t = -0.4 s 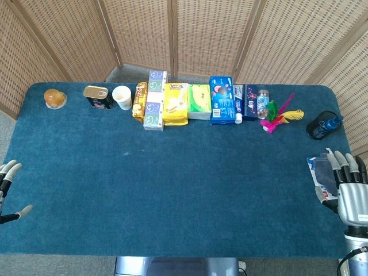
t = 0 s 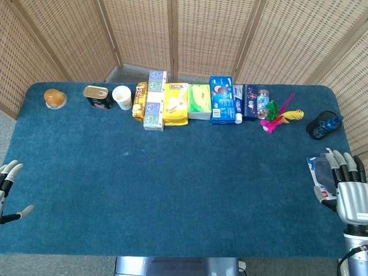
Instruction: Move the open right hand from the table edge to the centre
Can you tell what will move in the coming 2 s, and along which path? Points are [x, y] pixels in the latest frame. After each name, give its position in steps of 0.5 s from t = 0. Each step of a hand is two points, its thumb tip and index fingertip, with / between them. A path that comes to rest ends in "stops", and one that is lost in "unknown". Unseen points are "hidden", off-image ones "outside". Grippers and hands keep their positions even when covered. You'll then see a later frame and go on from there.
right robot hand: [315, 187]/[327, 154] [290, 190]/[301, 154] [224, 208]/[215, 166] [181, 242]/[163, 202] [160, 256]/[139, 219]

